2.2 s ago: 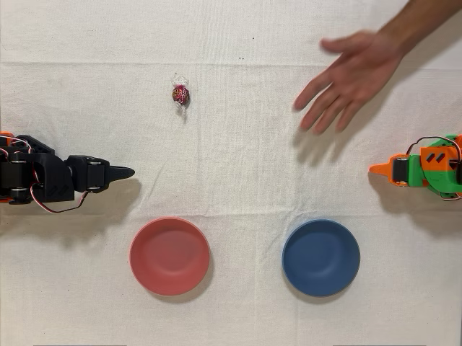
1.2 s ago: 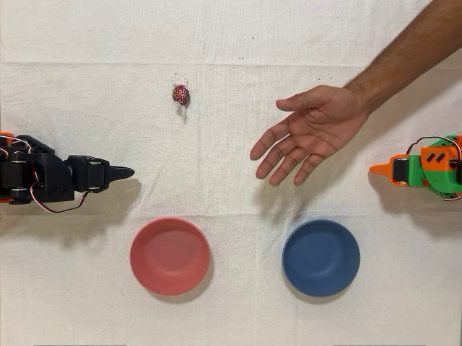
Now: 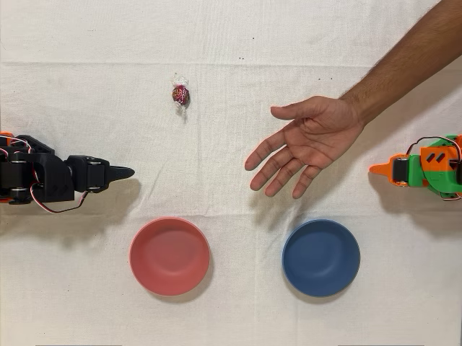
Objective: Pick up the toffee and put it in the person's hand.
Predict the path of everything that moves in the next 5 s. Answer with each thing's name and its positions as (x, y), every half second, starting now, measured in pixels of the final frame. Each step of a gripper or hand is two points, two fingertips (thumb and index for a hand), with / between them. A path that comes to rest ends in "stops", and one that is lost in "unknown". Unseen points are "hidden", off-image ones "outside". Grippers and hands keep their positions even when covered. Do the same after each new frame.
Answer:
person's hand: (272, 110)/(247, 168) (268, 102)/(243, 165) (267, 102)/(242, 164) (267, 102)/(241, 165) (268, 105)/(242, 167) (267, 103)/(241, 166) stops
gripper: (130, 172)/(130, 172) (130, 172)/(130, 172) (128, 174)/(128, 174) (141, 160)/(142, 160) (152, 134)/(164, 133) (158, 117)/(175, 113) (166, 106)/(187, 100) (172, 97)/(194, 91) (176, 94)/(197, 87) (173, 96)/(194, 89) (169, 99)/(190, 93)

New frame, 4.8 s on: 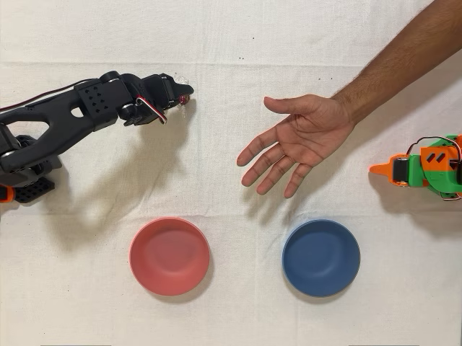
red wrapped toffee: (180, 94) (180, 94) (180, 94) (180, 94) (181, 95) (182, 96) (189, 101) (201, 119) (228, 128) (252, 133) (266, 131)
person's hand: (265, 100)/(239, 164) (266, 100)/(238, 162) (266, 99)/(238, 162) (266, 99)/(238, 162) (266, 100)/(238, 162) (265, 98)/(237, 161) (264, 97)/(236, 160) (261, 97)/(235, 159) (258, 94)/(232, 158) (256, 90)/(228, 152) (255, 88)/(227, 151)
gripper: (170, 98)/(191, 92) (170, 99)/(191, 93) (175, 94)/(195, 87) (172, 96)/(190, 90) (177, 93)/(191, 88) (178, 97)/(187, 92) (186, 97)/(195, 93) (200, 113)/(209, 110) (228, 121)/(237, 118) (253, 127)/(261, 124) (266, 127)/(274, 122)

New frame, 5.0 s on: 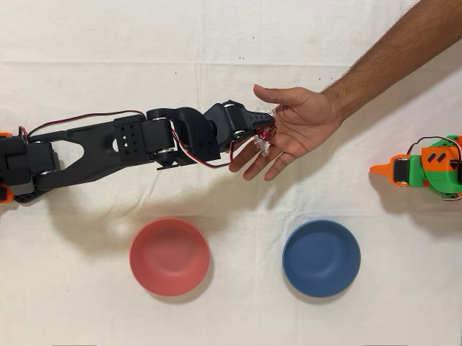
red wrapped toffee: (266, 131) (271, 133) (282, 133) hidden hidden hidden hidden hidden hidden hidden hidden
person's hand: (255, 88)/(227, 151) (253, 85)/(225, 148) (258, 118)/(256, 140) outside outside outside outside outside outside outside outside
gripper: (266, 127)/(274, 122) (267, 127)/(278, 121) (261, 129)/(273, 124) (225, 170)/(225, 170) (176, 193)/(176, 193) (146, 180)/(146, 180) (138, 173)/(138, 173) (132, 169)/(132, 169) (128, 168)/(128, 168) stops

